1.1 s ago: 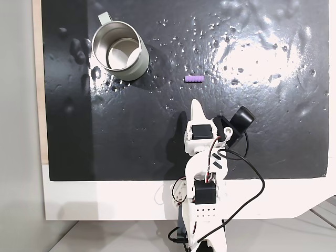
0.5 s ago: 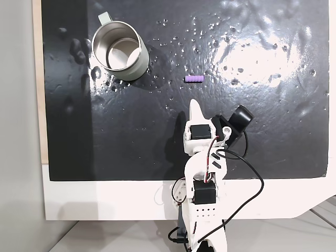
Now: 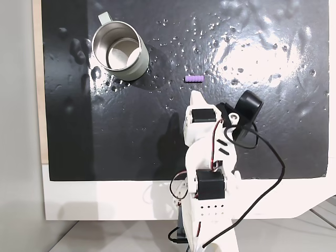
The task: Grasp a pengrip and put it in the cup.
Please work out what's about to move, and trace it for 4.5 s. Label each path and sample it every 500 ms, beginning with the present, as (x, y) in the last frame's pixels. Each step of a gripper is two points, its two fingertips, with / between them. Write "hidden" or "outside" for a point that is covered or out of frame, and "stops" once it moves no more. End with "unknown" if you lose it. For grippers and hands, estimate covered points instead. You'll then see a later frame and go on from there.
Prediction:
gripper: (197, 92)/(197, 92) (199, 91)/(202, 72) (199, 90)/(202, 72) (200, 90)/(203, 74) (198, 90)/(200, 75) (196, 88)/(196, 87) (193, 85)/(193, 84) (179, 76)/(179, 75) (134, 56)/(133, 55) (116, 43)/(116, 42)

